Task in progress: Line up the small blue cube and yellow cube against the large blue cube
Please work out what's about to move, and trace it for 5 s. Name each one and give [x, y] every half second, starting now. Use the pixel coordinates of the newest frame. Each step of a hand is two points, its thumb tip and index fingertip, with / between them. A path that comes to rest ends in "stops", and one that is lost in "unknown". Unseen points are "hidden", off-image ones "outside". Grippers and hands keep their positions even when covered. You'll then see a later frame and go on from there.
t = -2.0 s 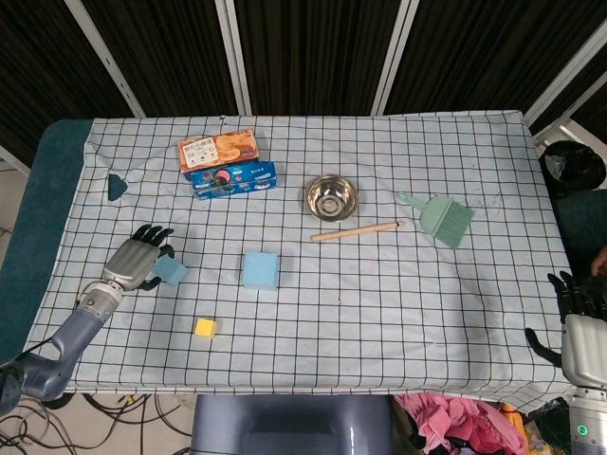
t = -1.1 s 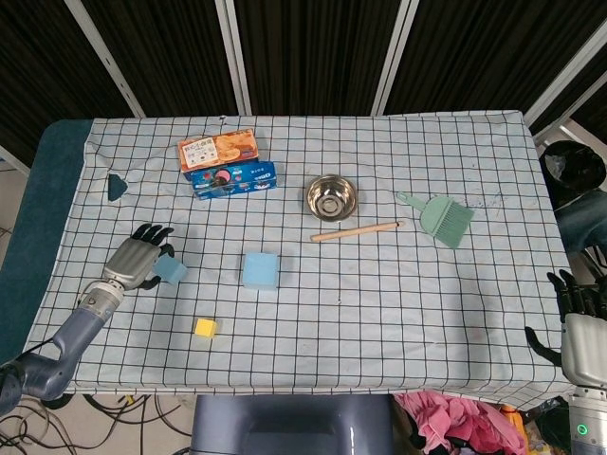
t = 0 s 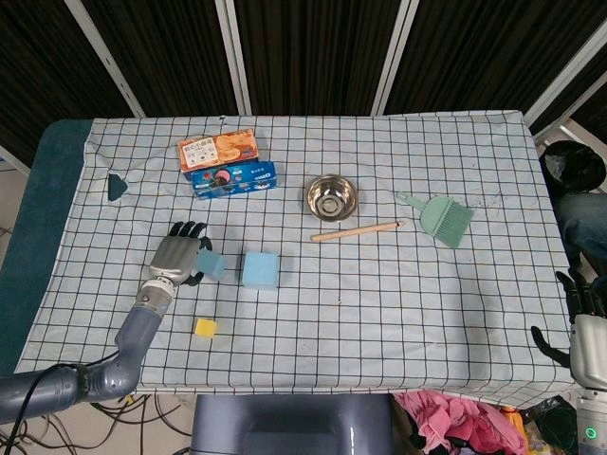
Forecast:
small blue cube: [211, 264] [231, 268] [233, 268] stops
left robot hand: [201, 273]/[210, 249] [224, 280]/[229, 255] [227, 279]/[230, 254] [231, 281]/[234, 255] [232, 279]/[235, 254] [237, 282]/[240, 246] [225, 283]/[229, 243] [187, 293]/[193, 254] [178, 319]/[186, 286] [189, 333]/[198, 304] [193, 337]/[203, 312]

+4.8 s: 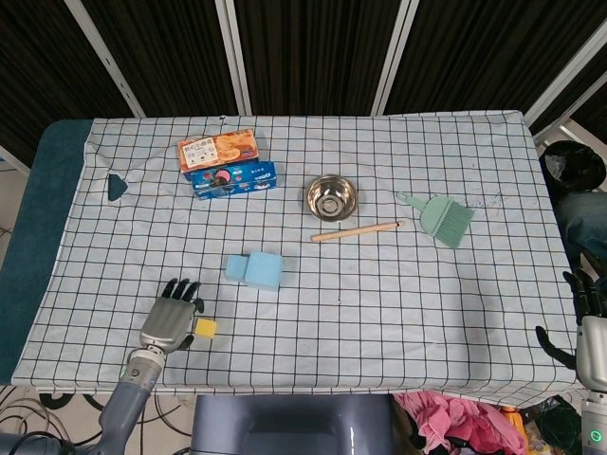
yellow cube: [206, 328] [206, 328] [207, 327] [206, 326] [197, 288] [211, 260] [217, 261] [218, 263] [219, 264] [222, 264] [224, 265]
left robot hand: [192, 337]/[201, 310] [196, 338]/[205, 315] [198, 337]/[207, 316] [198, 334]/[206, 315] [190, 297]/[196, 278] [204, 270]/[209, 250] [210, 270]/[216, 251] [212, 272]/[218, 253] [215, 273]/[221, 254] [218, 273]/[224, 255] [221, 274]/[227, 255]

